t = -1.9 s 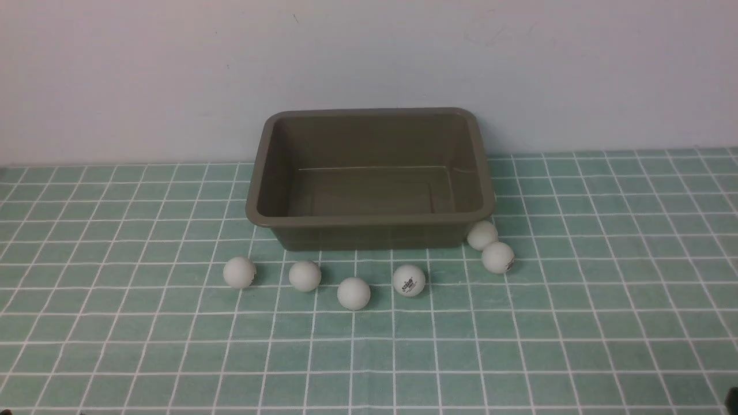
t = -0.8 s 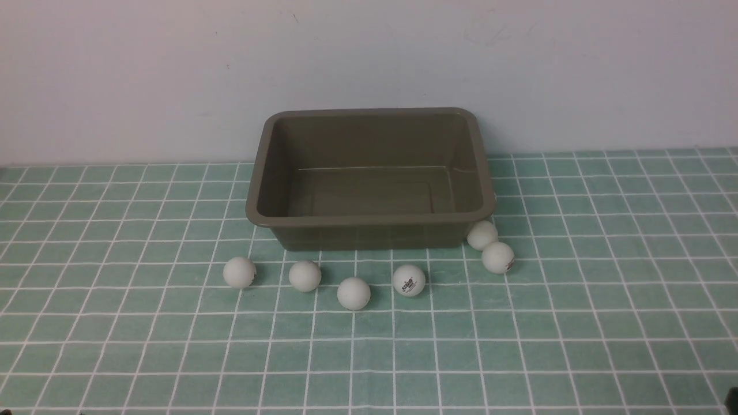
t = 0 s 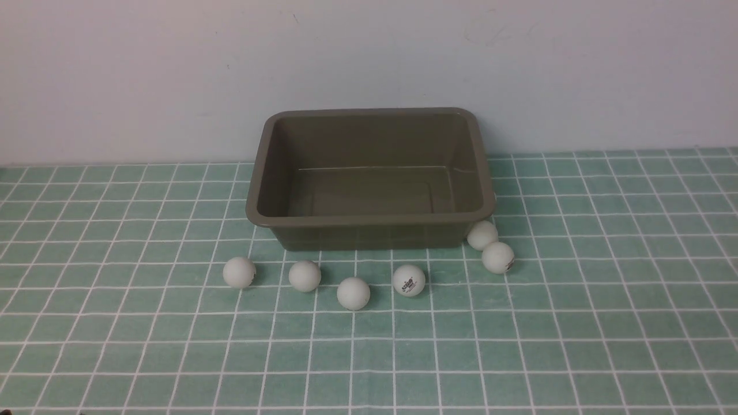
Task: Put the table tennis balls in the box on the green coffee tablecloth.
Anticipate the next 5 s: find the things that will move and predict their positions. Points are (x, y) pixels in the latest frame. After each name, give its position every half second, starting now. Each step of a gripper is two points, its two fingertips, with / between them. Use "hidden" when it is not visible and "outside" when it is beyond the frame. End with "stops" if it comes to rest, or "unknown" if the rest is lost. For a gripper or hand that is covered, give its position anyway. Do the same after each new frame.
robot's left gripper: outside outside outside (27, 396)/(84, 396) (40, 382)/(74, 368) (40, 375)/(57, 353) (114, 396)/(147, 404) (102, 295)/(154, 309) (174, 235)/(205, 263) (200, 244)/(230, 267) (211, 248)/(239, 272)

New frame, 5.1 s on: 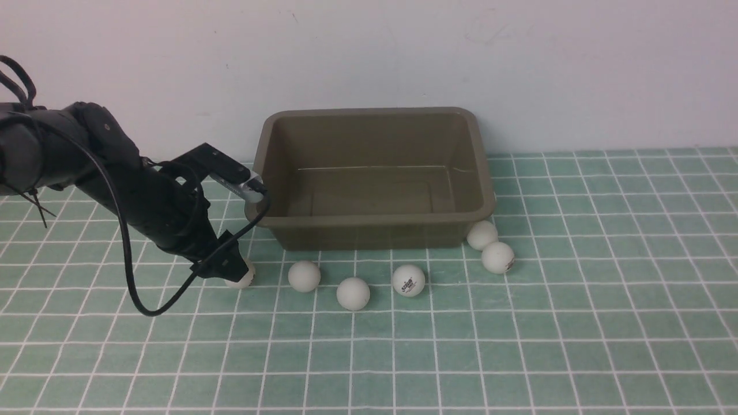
white table tennis ball: (239, 272) hidden hidden hidden hidden (366, 222) hidden hidden hidden hidden hidden
robot's left gripper: (217, 254)/(244, 277) (229, 264)/(255, 286) (233, 263)/(248, 276) (244, 175)/(261, 191) (272, 159)/(289, 174) (235, 130)/(259, 148) (137, 100)/(175, 118) (167, 175)/(200, 204) (256, 254)/(281, 278) (264, 270)/(293, 281) (280, 268)/(309, 277)

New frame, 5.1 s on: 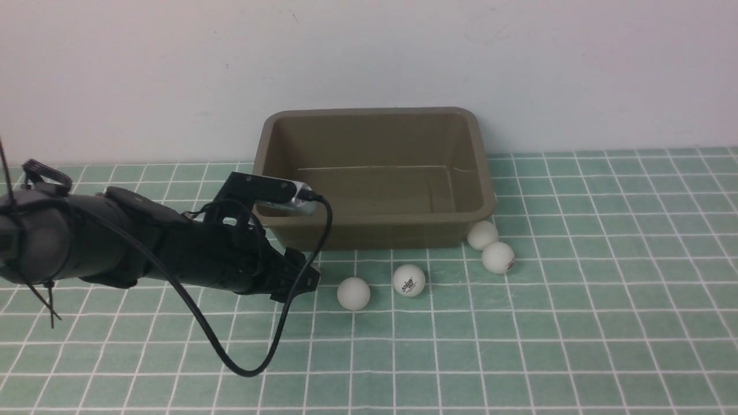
robot's left gripper: (286, 271)/(316, 280) (294, 275)/(324, 285) (304, 263)/(334, 273) (304, 262)/(335, 275) (285, 267)/(319, 283) (266, 314)/(295, 349) (315, 279)/(345, 293) (340, 294)/(368, 306) (355, 293)/(384, 307) (363, 287)/(384, 300) (352, 125)/(376, 140)

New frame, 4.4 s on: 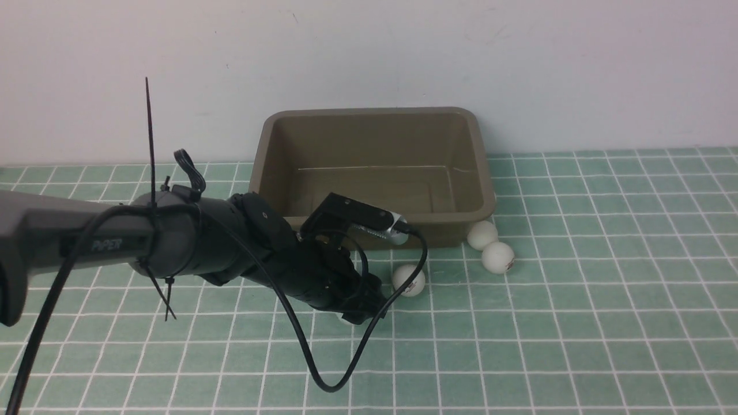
white table tennis ball: hidden hidden hidden (335, 187) (348, 188) (369, 186) (384, 191) (400, 196) (412, 200) (408, 200) (405, 199)
robot's left gripper: (362, 297)/(382, 308) (356, 133)/(380, 148) (337, 104)/(372, 126) (205, 123)/(237, 144) (156, 268)/(190, 286) (135, 213)/(172, 240) (159, 212)/(195, 238) (160, 205)/(196, 231) stops
robot's right gripper: outside outside outside outside outside (664, 372)/(715, 341) (574, 224)/(615, 209) (531, 240)/(568, 233) (489, 244)/(520, 227) (488, 252)/(519, 233) (480, 265)/(510, 249)

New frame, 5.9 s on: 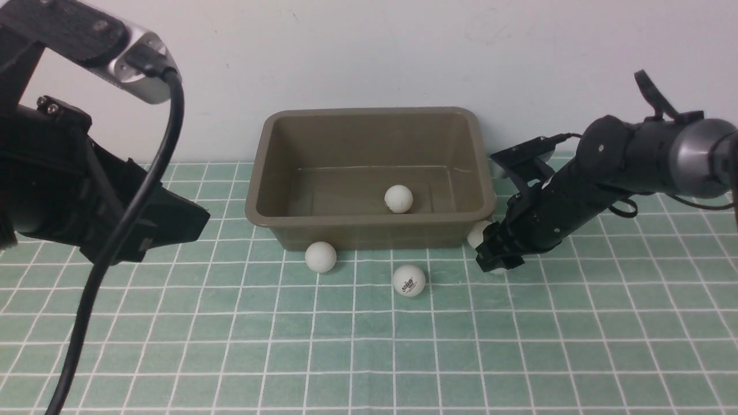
white table tennis ball: (399, 198) (399, 198) (399, 198) (363, 185) (321, 169) (307, 166) stops
white table tennis ball: (498, 257) (471, 220) (444, 183) (443, 185) (441, 184) (440, 188) stops
robot's left gripper: (162, 186)/(199, 213) (162, 186)/(199, 213) (163, 184)/(199, 211) (163, 173)/(200, 199) (163, 170)/(200, 196) (163, 174)/(200, 201) (173, 181)/(208, 206) stops
robot's right gripper: (443, 151)/(464, 146) (430, 163)/(464, 151) (564, 82)/(596, 62) (487, 108)/(511, 97) (438, 219)/(464, 203) (456, 282)/(484, 265) (413, 296)/(444, 278) (390, 280)/(426, 263) (389, 285)/(423, 269) (389, 291)/(423, 275) (389, 282)/(424, 268)

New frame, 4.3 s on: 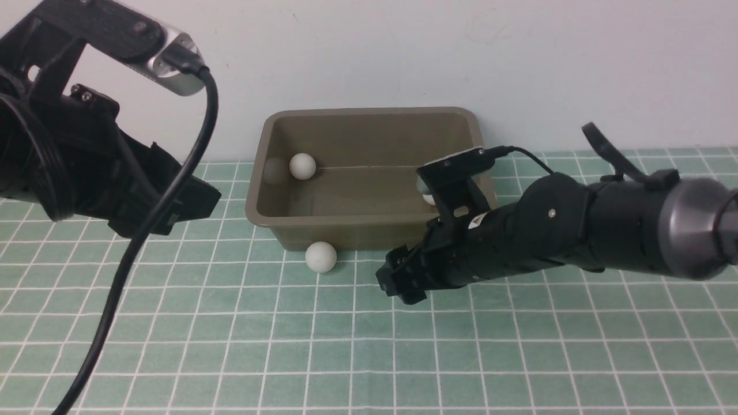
white table tennis ball with logo: hidden hidden hidden hidden hidden hidden hidden hidden (408, 206) (405, 173) hidden
robot's right gripper: (389, 287)/(423, 272) (389, 284)/(424, 269) (390, 272)/(426, 258) (391, 276)/(426, 262) (392, 283)/(427, 269) (392, 283)/(427, 269) (395, 283)/(425, 270) (397, 282)/(422, 272) (394, 248)/(418, 231) (398, 167)/(421, 156) (388, 158)/(417, 145)

